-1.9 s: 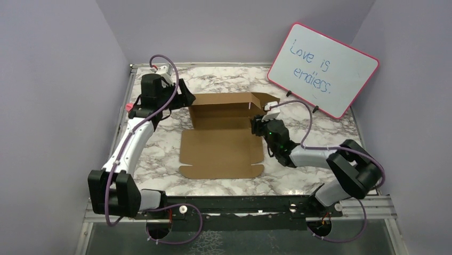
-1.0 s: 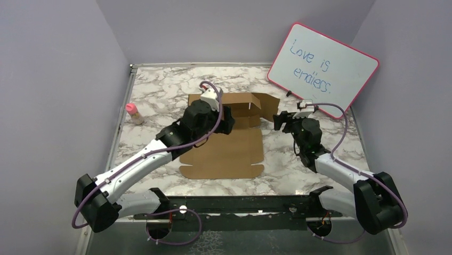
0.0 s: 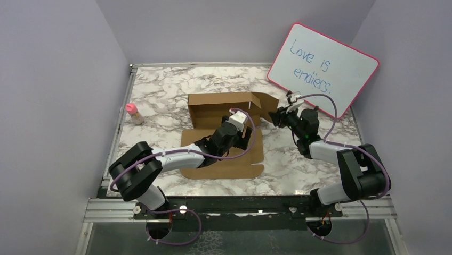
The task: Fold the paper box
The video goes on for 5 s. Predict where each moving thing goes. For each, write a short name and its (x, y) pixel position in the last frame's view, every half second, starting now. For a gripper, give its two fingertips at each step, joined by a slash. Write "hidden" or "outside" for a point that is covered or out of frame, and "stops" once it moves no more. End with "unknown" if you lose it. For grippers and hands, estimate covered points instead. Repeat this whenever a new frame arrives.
brown cardboard box: (223, 134) (222, 134) (219, 134) (216, 135) (213, 135) (213, 135) (212, 135) (209, 134) (206, 133) stops
robot's left gripper: (235, 128)/(249, 135) (237, 126)/(251, 134) (243, 121)/(258, 129) (241, 122)/(251, 126) (234, 127)/(242, 130) (232, 125)/(246, 130) (237, 121)/(252, 127) (234, 119)/(246, 122) (229, 120)/(237, 121) (223, 121)/(231, 122) (223, 124)/(231, 126)
robot's right gripper: (269, 112)/(275, 109) (268, 113)/(269, 112) (265, 116)/(267, 115) (265, 116)/(266, 115) (264, 117)/(265, 116) (263, 118)/(264, 117) (262, 118)/(263, 117) (262, 119)/(263, 118) (262, 119)/(263, 118) (262, 106)/(267, 103) (252, 110)/(256, 107)

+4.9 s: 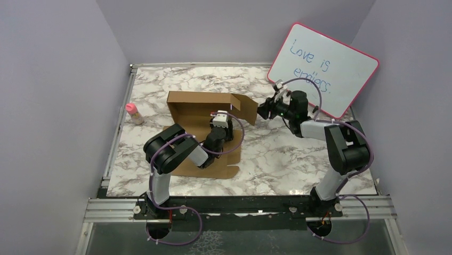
brown cardboard box: (203, 133) (200, 133) (198, 133) (196, 133) (195, 133) (194, 132) (193, 132) (190, 132) stops
robot's left gripper: (223, 124)/(231, 125) (222, 127)/(231, 128) (223, 129)/(231, 130) (222, 128)/(231, 130) (214, 131)/(222, 131) (210, 136)/(217, 136) (217, 140)/(223, 140) (212, 140)/(221, 140) (194, 103)/(212, 102) (145, 91)/(165, 84) (147, 97)/(164, 90)
robot's right gripper: (254, 109)/(259, 106) (243, 118)/(246, 113) (235, 119)/(237, 114) (233, 120)/(235, 115) (232, 121)/(235, 116) (229, 117)/(231, 111) (224, 118)/(227, 112) stops

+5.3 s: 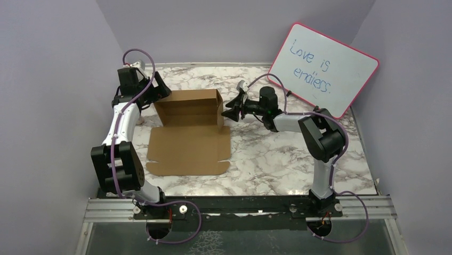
brown cardboard box: (189, 132) (196, 133) (206, 136) (214, 138) stops
robot's left gripper: (154, 97)/(170, 91) (165, 103)/(178, 96) (177, 111)/(190, 105) (180, 111)/(194, 107) (172, 99)/(188, 96) (190, 85)/(208, 86) (212, 92)/(227, 96) (216, 93)/(229, 97) (218, 94)/(231, 98) (220, 96)/(232, 99) (220, 98)/(232, 99)
robot's right gripper: (222, 114)/(224, 107) (223, 118)/(226, 110) (231, 120)/(236, 112) (234, 119)/(240, 112) (234, 118)/(240, 110) (234, 117)/(239, 110) (233, 117)/(239, 109) (233, 116)/(238, 109) (230, 114)/(236, 106) (229, 113)/(234, 105) (227, 112)/(232, 104)

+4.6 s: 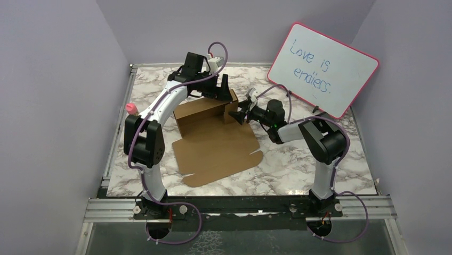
brown cardboard box: (214, 138) (214, 139) (220, 140) (227, 142) (231, 143) (236, 142) (235, 142) (233, 141) (233, 140) stops
robot's left gripper: (219, 96)/(232, 99) (221, 98)/(232, 99) (224, 102)/(234, 103) (225, 101)/(235, 101) (225, 105)/(235, 105) (224, 106)/(234, 106) (224, 107)/(233, 107) (224, 106)/(234, 106) (225, 105)/(235, 106) stops
robot's right gripper: (228, 113)/(234, 105) (227, 112)/(232, 103) (229, 112)/(234, 106) (235, 107)/(239, 103) (236, 109)/(241, 106) (235, 107)/(238, 105) (236, 106)/(238, 105) (238, 105)/(241, 104) (240, 104)/(243, 103) (244, 102)/(248, 102) (243, 103)/(249, 102)

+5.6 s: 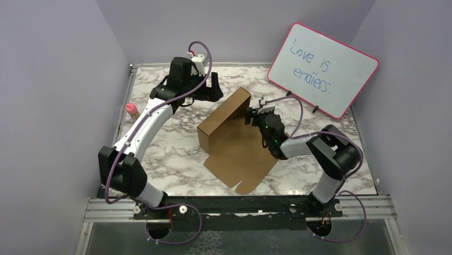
brown cardboard box: (237, 140) (237, 140) (237, 140) (237, 140) (237, 140) (235, 136) (232, 125) (225, 109) (222, 119) stops
robot's left gripper: (206, 92)/(223, 95) (206, 101)/(227, 107) (219, 109)/(236, 121) (219, 103)/(230, 113) (222, 105)/(227, 110) (220, 105)/(222, 106) (203, 94)/(205, 94) (193, 99)/(195, 99) (197, 124)/(200, 124) (184, 118)/(196, 115) (164, 119)/(183, 114)
robot's right gripper: (245, 108)/(260, 105) (254, 117)/(272, 117) (264, 124)/(282, 124) (269, 122)/(286, 123) (269, 122)/(287, 123) (272, 118)/(290, 120) (277, 112)/(295, 112) (275, 112)/(294, 109) (266, 114)/(284, 109) (260, 107)/(279, 101) (244, 99)/(260, 90)

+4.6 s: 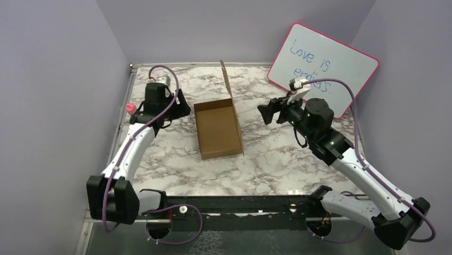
robot's left gripper: (176, 113)/(190, 109) (164, 121)/(184, 117) (165, 122)/(185, 119) (166, 122)/(187, 120) (165, 121)/(186, 119) (164, 120)/(185, 118) (166, 119)/(187, 119) (165, 119)/(186, 119) (161, 111)/(183, 113) (160, 94)/(182, 98) (172, 87)/(188, 97)
robot's right gripper: (259, 106)/(277, 99) (239, 97)/(255, 88) (218, 93)/(232, 84) (225, 91)/(229, 88) (226, 89)/(226, 89) (225, 85)/(225, 85) (221, 81)/(221, 81) (220, 88)/(220, 86) (238, 89)/(241, 73) (259, 89)/(265, 73) (258, 91)/(263, 78)

